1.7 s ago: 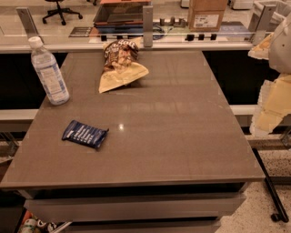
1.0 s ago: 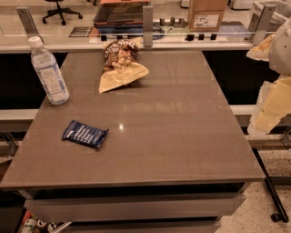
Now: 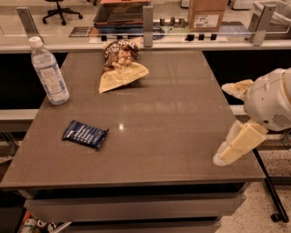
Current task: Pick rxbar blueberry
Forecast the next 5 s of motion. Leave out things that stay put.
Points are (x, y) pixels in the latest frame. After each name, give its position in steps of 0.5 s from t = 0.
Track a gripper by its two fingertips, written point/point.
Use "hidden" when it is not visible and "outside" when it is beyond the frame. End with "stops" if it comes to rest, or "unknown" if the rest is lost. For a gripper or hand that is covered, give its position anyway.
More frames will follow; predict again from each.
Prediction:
robot gripper: (223, 87)/(217, 162) (201, 102)/(189, 173) (184, 111)/(168, 178) (172, 114)/(154, 178) (163, 112)/(143, 175) (153, 110)/(131, 172) (141, 111)/(116, 171) (131, 113)/(105, 172) (129, 113)/(103, 172) (120, 111)/(93, 172) (117, 109)/(88, 168)

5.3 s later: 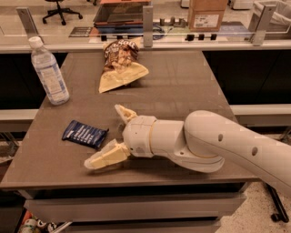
blue rxbar blueberry snack bar: (85, 134) (85, 134) (84, 135) (82, 136) (77, 141) (76, 143) (75, 144) (81, 135) (84, 126) (88, 112) (94, 95)
robot gripper: (116, 106)/(87, 164) (110, 108)/(78, 166) (101, 112)/(72, 166) (91, 118)/(67, 166) (81, 128)/(64, 159) (79, 131)/(65, 155) (77, 133)/(66, 153) (82, 124)/(72, 142) (85, 115)/(75, 132) (89, 100)/(82, 119) (95, 83)/(88, 103)

